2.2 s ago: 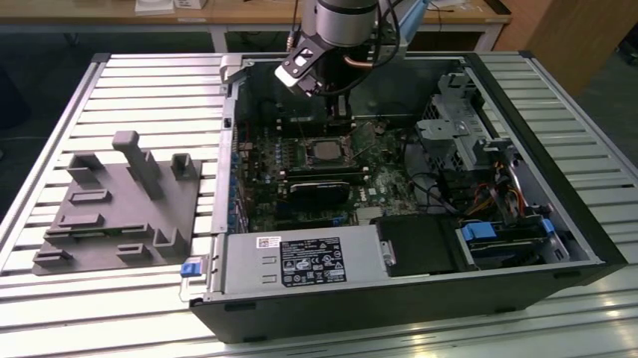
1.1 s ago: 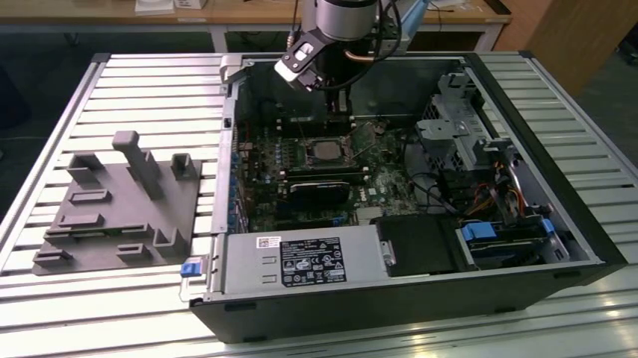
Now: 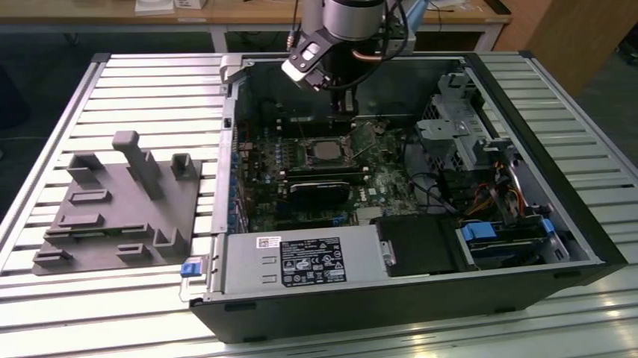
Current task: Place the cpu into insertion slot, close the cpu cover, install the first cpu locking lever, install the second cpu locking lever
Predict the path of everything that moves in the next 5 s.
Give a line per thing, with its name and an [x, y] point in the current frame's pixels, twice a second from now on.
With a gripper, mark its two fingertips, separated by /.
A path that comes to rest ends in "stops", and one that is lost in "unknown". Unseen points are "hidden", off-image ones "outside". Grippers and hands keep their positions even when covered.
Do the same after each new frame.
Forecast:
gripper: [338, 133]/[338, 133] [344, 133]/[344, 133] [352, 132]/[352, 132] [361, 132]/[361, 132] [370, 131]/[370, 131] [380, 131]/[380, 131] [386, 131]/[386, 130] [385, 132]/[385, 132] [384, 136]/[384, 135] stops

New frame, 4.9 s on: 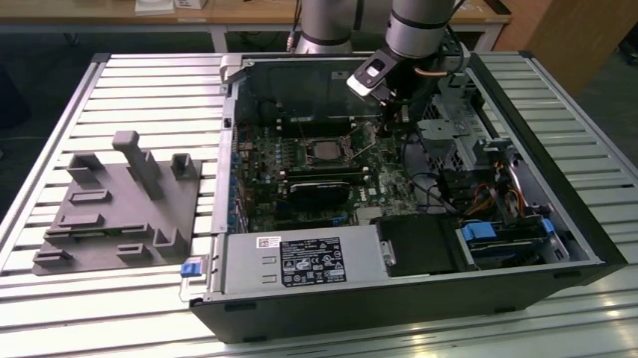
metal CPU socket cover: [362, 139] [359, 138] [357, 136] [354, 135] [344, 135] [334, 139] [330, 146] stops
gripper: [383, 140]/[383, 140] [381, 140]/[381, 140] [375, 141]/[375, 141] [367, 141]/[367, 141] [357, 142]/[357, 142] [352, 143]/[352, 142] [349, 143]/[349, 143] [344, 144]/[344, 144] [339, 146]/[339, 145] stops

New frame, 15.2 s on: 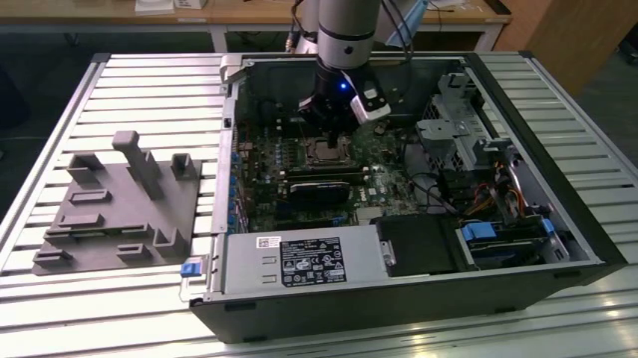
gripper: [332, 149]/[332, 149] [326, 150]/[326, 150] [322, 152]/[322, 152] [318, 154]/[318, 153] [315, 155]/[315, 155] stops

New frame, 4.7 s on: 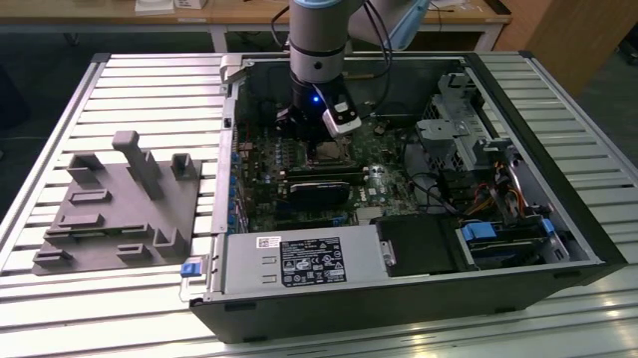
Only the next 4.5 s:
gripper: [313, 158]/[312, 158] [313, 158]/[312, 158] [313, 158]/[312, 158] [313, 157]/[313, 157] [313, 156]/[312, 156] [313, 154]/[313, 154] [313, 151]/[313, 151] [313, 147]/[313, 147] stops

